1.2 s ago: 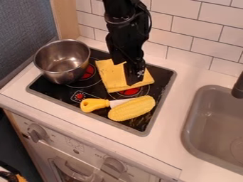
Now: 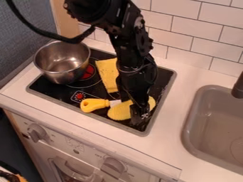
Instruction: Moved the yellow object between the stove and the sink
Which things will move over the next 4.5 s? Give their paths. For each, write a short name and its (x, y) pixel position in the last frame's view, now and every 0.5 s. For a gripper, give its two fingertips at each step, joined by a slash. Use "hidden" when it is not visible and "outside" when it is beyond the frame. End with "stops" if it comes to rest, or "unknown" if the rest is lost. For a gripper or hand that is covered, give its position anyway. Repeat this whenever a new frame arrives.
yellow toy corn cob: (131, 108) (133, 111) (135, 113) (138, 109) (144, 92) (157, 85) (169, 78) (179, 73) (180, 74) (182, 76)
black robot gripper: (140, 122)/(125, 100) (139, 126)/(125, 105) (138, 129)/(127, 109) (140, 125)/(130, 107) (145, 107)/(136, 90) (156, 100)/(149, 83) (168, 92)/(162, 75) (177, 84)/(172, 68) (178, 77)/(172, 59) (179, 69)/(171, 50)

